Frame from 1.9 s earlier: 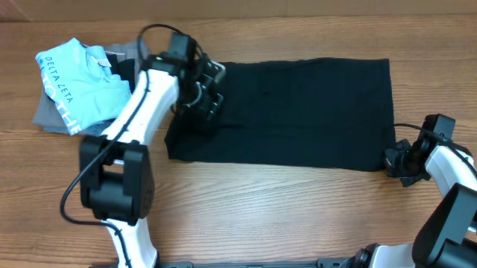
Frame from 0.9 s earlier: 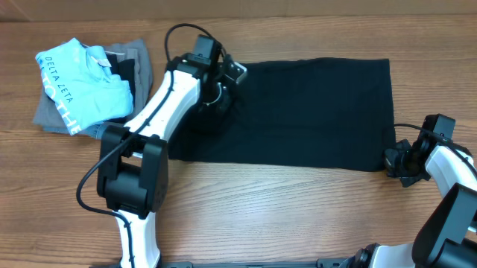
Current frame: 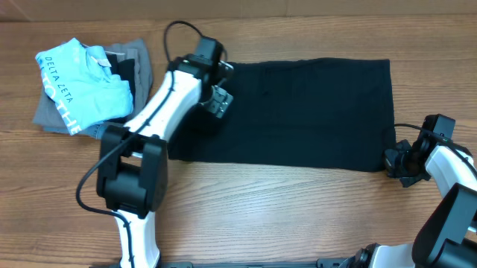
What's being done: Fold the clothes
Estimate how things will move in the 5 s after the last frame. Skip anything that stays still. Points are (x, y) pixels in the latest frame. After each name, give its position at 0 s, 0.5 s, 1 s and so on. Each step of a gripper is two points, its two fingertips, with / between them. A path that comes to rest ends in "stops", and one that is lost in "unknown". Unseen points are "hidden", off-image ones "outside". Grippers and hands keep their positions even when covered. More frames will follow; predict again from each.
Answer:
robot's left gripper: (194, 95)/(220, 108) (200, 102)/(216, 106) (210, 106)/(210, 106) (205, 85)/(213, 87) (201, 104)/(214, 107) (205, 106)/(206, 107) (196, 92)/(209, 95) (168, 128)/(183, 130) (166, 141)/(180, 139) (175, 146)/(178, 146) (156, 140)/(165, 137)

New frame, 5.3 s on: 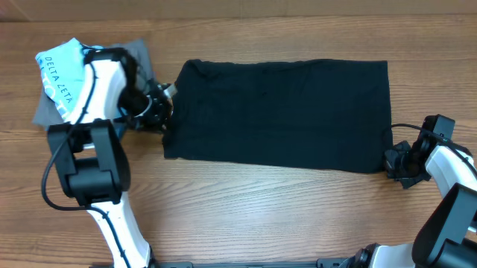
robot's left gripper: (176, 134)/(176, 134) (171, 154)/(171, 154) (153, 131)/(155, 131) (180, 80)/(209, 85) (198, 91)/(214, 94) (213, 99)/(213, 99) (199, 78)/(212, 80) (210, 91)/(212, 91) (220, 106)/(220, 106) (221, 92)/(227, 93) (236, 94)/(246, 97)
robot's right gripper: (386, 167)/(388, 170) (386, 167)/(388, 170) (388, 168)/(389, 171) (393, 125)/(400, 137) (357, 123)/(363, 129) (357, 123)/(363, 130) (357, 124)/(364, 130) (359, 126)/(365, 132) stops

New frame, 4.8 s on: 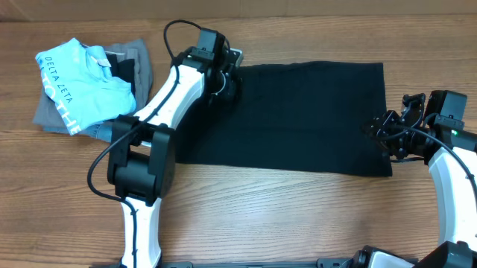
robot's left gripper: (227, 89)/(241, 93) (236, 91)/(250, 96) (187, 84)/(201, 83) (201, 89)/(215, 88) (213, 85)/(213, 85) (206, 65)/(207, 65) (208, 56)/(208, 56) (192, 60)/(204, 58) (196, 75)/(213, 75) (198, 76)/(212, 78) (212, 82)/(212, 82)
robot's right gripper: (360, 126)/(367, 133) (359, 125)/(367, 133) (359, 127)/(369, 136) (359, 128)/(369, 136) (359, 128)/(369, 137) (373, 104)/(383, 113) (380, 81)/(391, 91) (379, 88)/(389, 98) (377, 93)/(388, 103) stops

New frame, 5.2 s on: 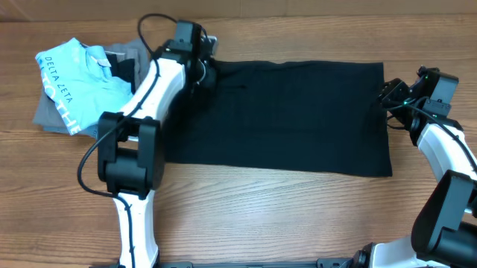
black t-shirt: (275, 116) (273, 116) (271, 116) (271, 116) (271, 116) (271, 116) (273, 123) (275, 131) (277, 138) stops
robot's left gripper: (210, 75)/(210, 75) (192, 41)/(192, 41) (189, 52)/(195, 52) (191, 64)/(199, 64) (190, 71)/(200, 71) (165, 95)/(181, 93) (179, 137)/(183, 136) (180, 154)/(180, 154) (162, 179)/(162, 179) (178, 101)/(191, 99) (208, 90)/(227, 90)
robot's right gripper: (380, 87)/(390, 96) (381, 76)/(391, 86) (371, 58)/(381, 67) (352, 60)/(363, 67) (359, 65)/(368, 72) (402, 83)/(406, 91) (380, 151)/(382, 154) (376, 166)/(376, 166) (394, 197)/(394, 198) (418, 105)/(425, 120) (384, 85)/(397, 98)

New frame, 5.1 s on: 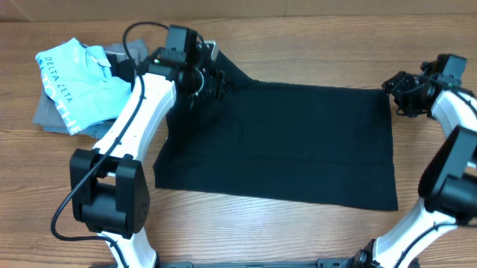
robot's left gripper: (206, 85)/(226, 86) (205, 79)/(226, 80) (205, 80)/(226, 81) (206, 79)/(229, 82) (196, 61)/(217, 60) (198, 62)/(215, 60) (208, 61)/(214, 61) (211, 57)/(211, 57) (199, 58)/(214, 55) (209, 55)/(210, 55) (197, 52)/(210, 51)
robot's right gripper: (383, 86)/(397, 100) (382, 91)/(392, 100) (385, 99)/(385, 99) (391, 94)/(391, 94) (390, 96)/(390, 96) (390, 97)/(390, 97) (389, 99)/(389, 99) stops

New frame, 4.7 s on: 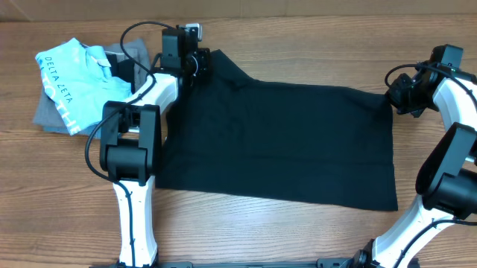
robot's left gripper: (208, 54)/(208, 54) (198, 52)/(210, 52) (207, 56)/(208, 56) (210, 51)/(215, 50) (201, 57)/(212, 56) (216, 48)/(216, 48) (207, 47)/(214, 47) (235, 78)/(250, 78) (228, 73)/(244, 79) (227, 75)/(239, 82) (236, 80)/(236, 81)

